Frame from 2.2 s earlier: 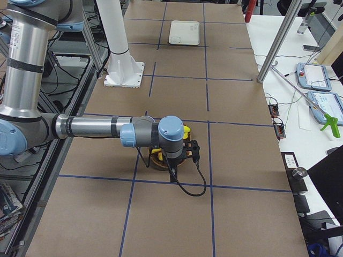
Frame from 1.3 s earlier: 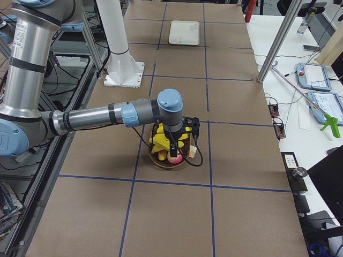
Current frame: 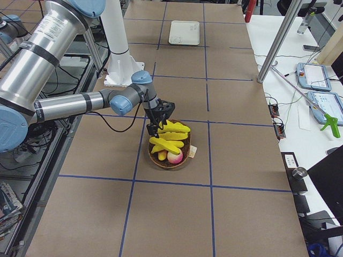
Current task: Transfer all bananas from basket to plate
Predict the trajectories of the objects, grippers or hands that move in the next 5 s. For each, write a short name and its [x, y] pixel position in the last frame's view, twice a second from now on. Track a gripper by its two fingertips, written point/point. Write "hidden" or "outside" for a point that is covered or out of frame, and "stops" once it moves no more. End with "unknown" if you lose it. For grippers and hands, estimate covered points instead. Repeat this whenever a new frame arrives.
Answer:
yellow banana: [165, 145] [166, 145] [166, 145] [166, 145] [167, 143] [170, 135] [174, 121] [178, 106] [183, 92] [188, 78] [191, 65]
robot's left gripper: outside outside outside outside outside outside outside outside outside [198, 3]/[195, 5] [198, 16]/[198, 16]
robot's right gripper: [165, 126]/[158, 138] [162, 132]/[154, 143] [160, 136]/[152, 147] [158, 137]/[151, 147] [157, 141]/[154, 145] [158, 138]/[154, 142] [157, 126]/[155, 130] [165, 106]/[164, 111] [174, 86]/[173, 92] [179, 75]/[179, 81] [180, 65]/[180, 70]

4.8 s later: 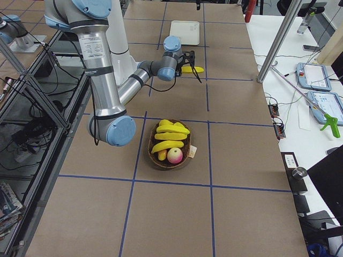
yellow banana: [191, 70] [191, 59] [190, 54] [190, 51] [189, 49] [189, 48] [189, 48] [190, 47] [191, 46] [192, 39] [194, 31]
robot's left gripper: [199, 10]/[198, 11] [196, 24]/[196, 24] [193, 36]/[195, 35] [190, 45]/[192, 44] [190, 49]/[192, 49] [190, 52]/[191, 52] [190, 52]/[191, 52] [190, 51]/[191, 51] [191, 51]/[192, 51] [198, 44]/[199, 45] [200, 35]/[201, 36]
robot's right gripper: [180, 70]/[180, 75] [180, 59]/[180, 64] [180, 52]/[180, 57] [179, 50]/[179, 55] [179, 48]/[178, 53] [179, 48]/[178, 53] [179, 47]/[178, 52] [179, 45]/[178, 54] [179, 42]/[178, 55] [179, 47]/[178, 60] [181, 57]/[180, 69]

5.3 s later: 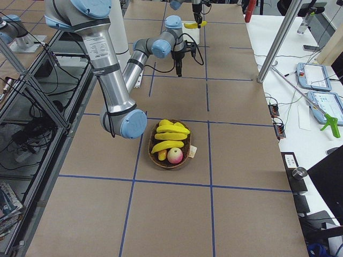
yellow banana: [195, 25] [190, 22] [185, 19] [189, 21] [191, 23] stops
robot's left gripper: [198, 27]/[199, 29] [191, 21]/[192, 22] [187, 21]/[189, 22] [192, 23]/[193, 25] [194, 22]/[195, 23] [194, 15]/[198, 18] [197, 11]/[200, 14] stops
robot's right gripper: [180, 66]/[180, 77] [182, 83]/[185, 94] [184, 94]/[188, 105] [185, 94]/[189, 106] [185, 94]/[189, 106] [183, 98]/[187, 110] [179, 108]/[182, 120] [174, 111]/[174, 124] [168, 117]/[167, 127] [165, 122]/[164, 130] [165, 124]/[164, 131]

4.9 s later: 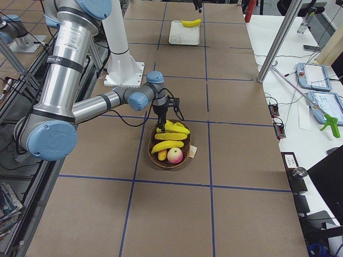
yellow banana: [173, 129] [174, 126] [175, 124] [176, 119] [181, 107] [185, 95] [186, 84] [186, 73] [185, 63] [184, 59] [183, 56]
robot's left gripper: [197, 11]/[200, 13] [197, 11]/[200, 13] [197, 11]/[200, 13] [197, 11]/[200, 14] [197, 11]/[200, 14] [198, 13]/[200, 14] [201, 20]/[203, 20] [195, 32]/[198, 30] [190, 43]/[193, 41] [185, 52]/[187, 50] [184, 57]/[186, 55]
robot's right gripper: [165, 124]/[164, 131] [166, 125]/[165, 132] [166, 126]/[166, 131] [167, 119]/[167, 123] [169, 106]/[168, 111] [175, 94]/[174, 99] [177, 84]/[176, 90] [176, 69]/[176, 75] [176, 60]/[175, 66] [174, 57]/[174, 62] [174, 55]/[173, 60]

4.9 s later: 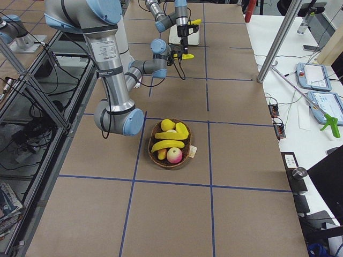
yellow banana: [183, 56] [183, 55] [183, 54] [184, 52] [188, 46] [192, 39] [191, 27] stops
robot's left gripper: [184, 56]/[186, 55] [184, 59]/[185, 58] [183, 59]/[184, 59] [185, 58]/[185, 58] [192, 54]/[193, 54] [197, 42]/[199, 43] [192, 28]/[193, 30] [192, 21]/[193, 23] [194, 22]/[196, 23] stops
robot's right gripper: [174, 55]/[173, 60] [173, 53]/[173, 59] [173, 53]/[173, 58] [174, 52]/[173, 60] [173, 49]/[172, 62] [177, 59]/[175, 71] [181, 70]/[180, 80] [184, 79]/[186, 90] stops

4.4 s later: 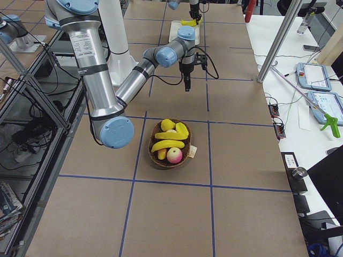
robot's left gripper: [195, 24]/[197, 25] [195, 24]/[197, 25] [194, 23]/[198, 25] [195, 17]/[202, 19] [193, 18]/[199, 19] [189, 23]/[193, 24] stops
robot's right gripper: [186, 80]/[187, 91] [186, 80]/[187, 91] [185, 79]/[186, 90] [184, 81]/[186, 93] [177, 94]/[179, 105] [170, 110]/[170, 123] [168, 117]/[166, 131] [165, 123]/[161, 136] [163, 128]/[159, 141] [164, 128]/[161, 139] [165, 130]/[164, 135]

